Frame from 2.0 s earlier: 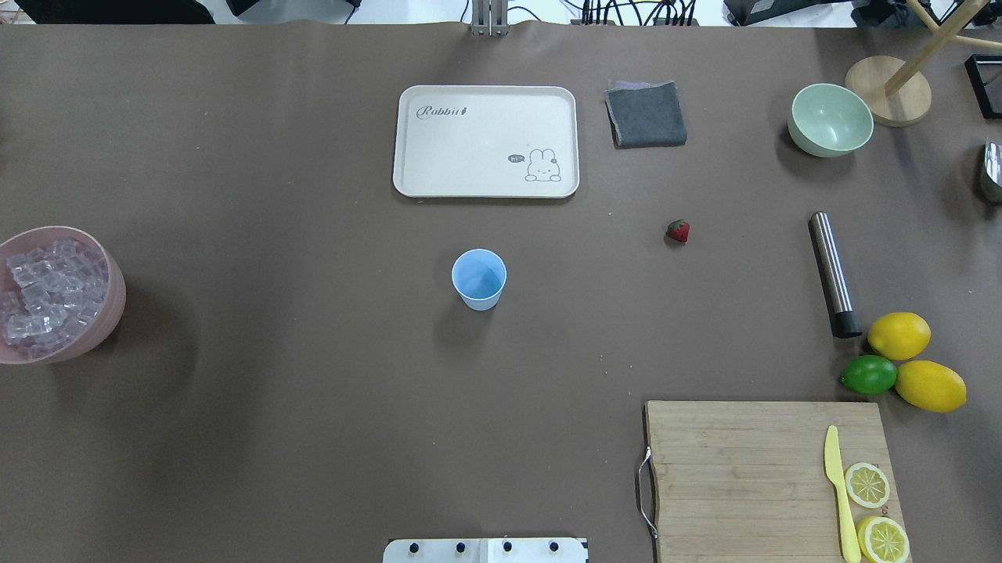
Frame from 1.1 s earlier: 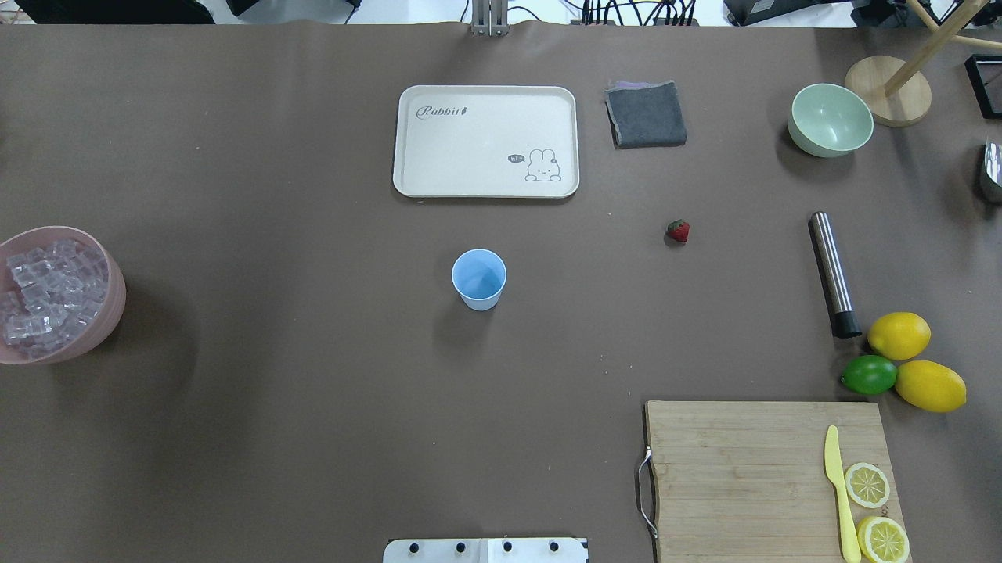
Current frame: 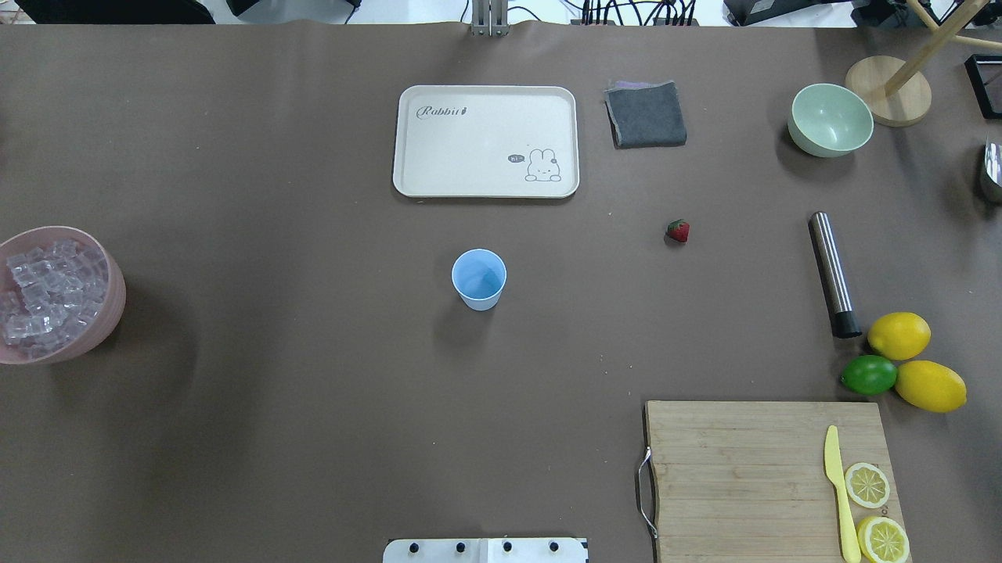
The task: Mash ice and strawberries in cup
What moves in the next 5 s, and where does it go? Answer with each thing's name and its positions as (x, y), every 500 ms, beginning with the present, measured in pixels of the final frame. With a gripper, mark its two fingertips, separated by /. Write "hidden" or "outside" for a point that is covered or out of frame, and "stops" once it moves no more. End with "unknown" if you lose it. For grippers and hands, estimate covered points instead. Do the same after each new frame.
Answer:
robot's left gripper: outside outside outside outside outside outside outside outside outside outside outside/(5, 265)

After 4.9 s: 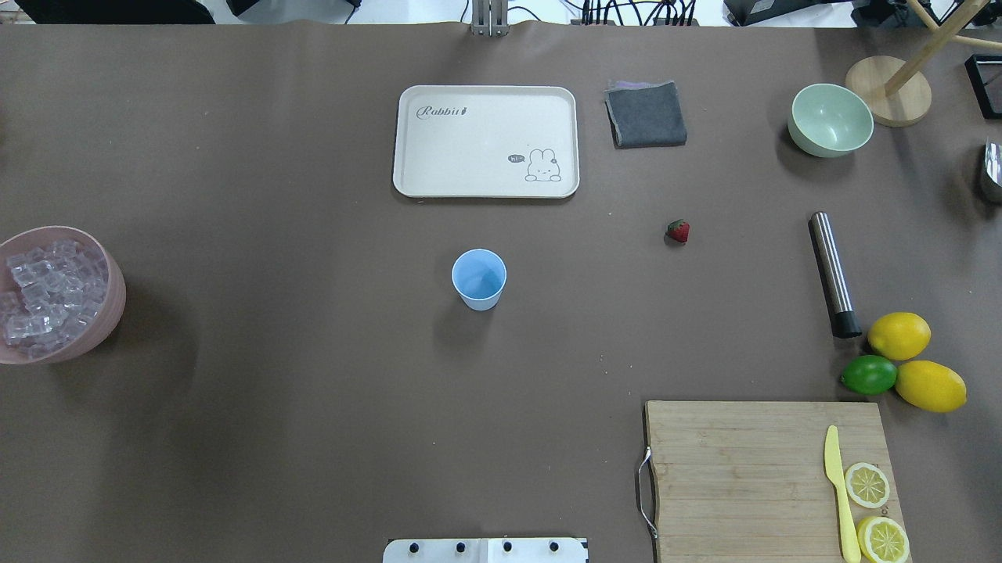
clear ice cube: (28, 325) (28, 325) (28, 325) (28, 325) (29, 328) (29, 327) (28, 303) (101, 255) (259, 228) (392, 253) (465, 276)
robot's left gripper: outside outside/(47, 295) outside/(60, 314) (7, 326)/(59, 322) (15, 326)/(55, 323) (30, 324)/(47, 322) (24, 300)/(40, 299) (84, 234)/(100, 232) (270, 228)/(287, 225) (403, 261)/(419, 259) (460, 278)/(476, 276)

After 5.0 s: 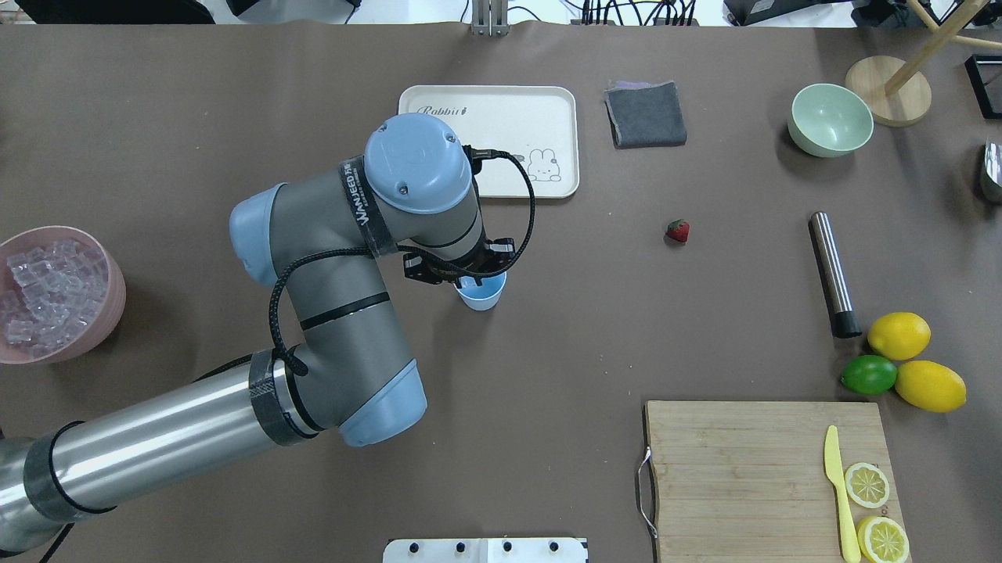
robot's left gripper: (461, 279)/(477, 277) (465, 284)/(480, 282) (438, 268)/(485, 264) (273, 228)/(336, 246) (74, 221)/(127, 259) outside/(13, 298) outside/(3, 314) outside/(15, 324) (2, 304)/(25, 332) (10, 309)/(33, 336) (19, 319)/(28, 330)

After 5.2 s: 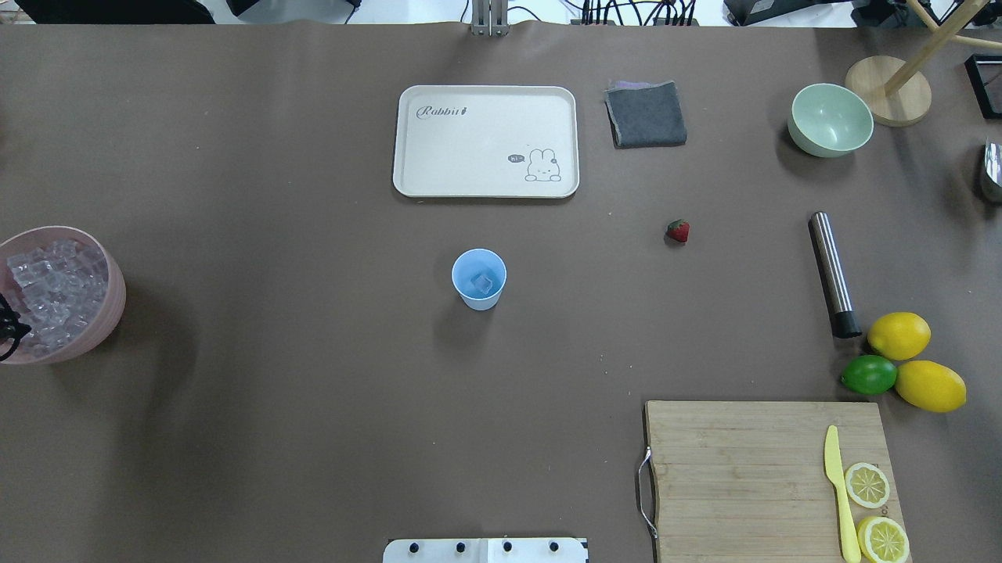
clear ice cube: (20, 335) (47, 301) (89, 271) (275, 277) (364, 279) (418, 281) (471, 283) (482, 285) stops
robot's left gripper: (19, 319)/(28, 329) (14, 299)/(22, 309) (87, 256)/(98, 262) (270, 263)/(284, 266) (409, 283)/(425, 285) (462, 277)/(478, 277) (472, 277)/(487, 278) (466, 268)/(497, 270) (402, 246)/(464, 253) (227, 218)/(286, 237) (20, 234)/(91, 240)

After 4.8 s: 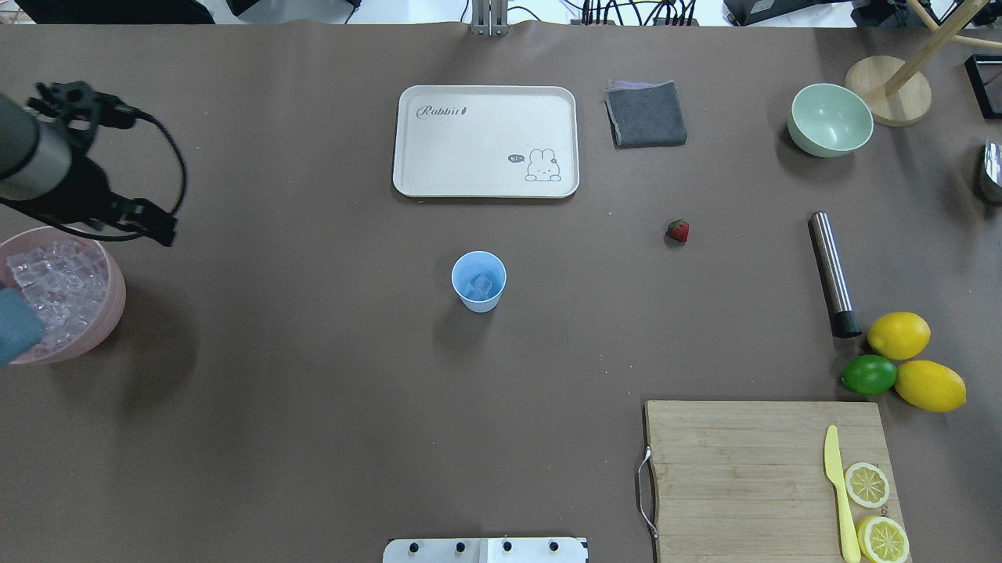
large clear ice cube: (30, 267) (30, 267) (30, 267) (30, 267) (30, 267) (30, 267) (32, 270) (29, 268) (97, 251) (206, 224) (316, 198)
robot's left gripper: (108, 223)/(172, 238) outside/(55, 238) outside/(40, 248) outside/(42, 254) outside/(48, 252) outside/(52, 251) (6, 280)/(60, 254) (21, 277)/(52, 263) outside/(28, 233) (100, 197)/(135, 188) (302, 200)/(336, 193)

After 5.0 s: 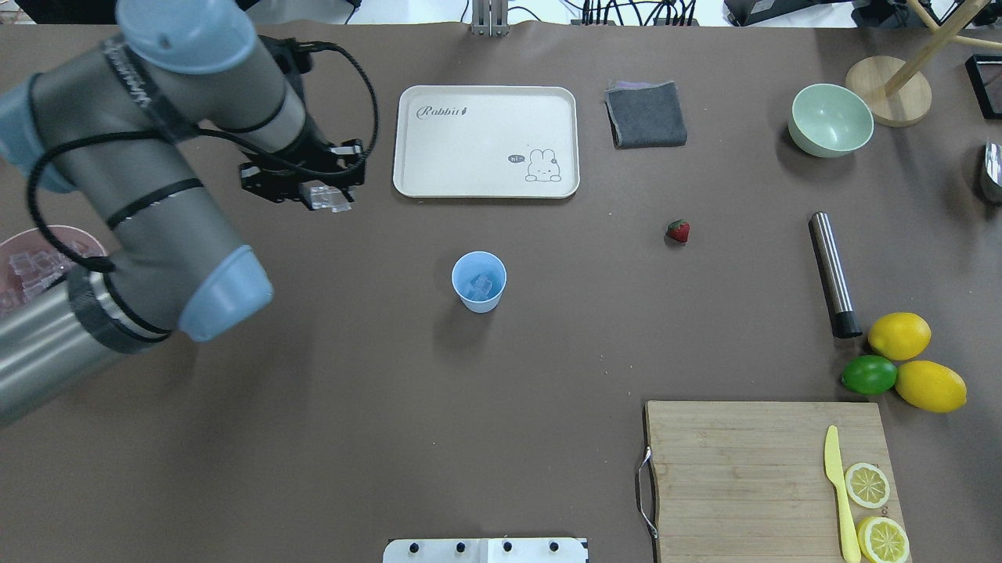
large clear ice cube: (326, 195) (447, 230) (472, 263) (474, 285) stops
robot's left gripper: (319, 203)/(352, 196) (436, 231)/(467, 226) (464, 259)/(495, 255) (450, 259)/(505, 252) (346, 200)/(410, 202) (185, 180)/(249, 195) (125, 169)/(190, 186) (122, 169)/(187, 186) (122, 169)/(187, 185) (121, 169)/(186, 186) (92, 156)/(159, 174)
robot's right gripper: outside outside outside outside (961, 218)/outside (775, 211)/(832, 203) (687, 235)/(734, 222) (654, 234)/(692, 221) (661, 231)/(686, 223) (664, 232)/(684, 225) (623, 208)/(642, 204)

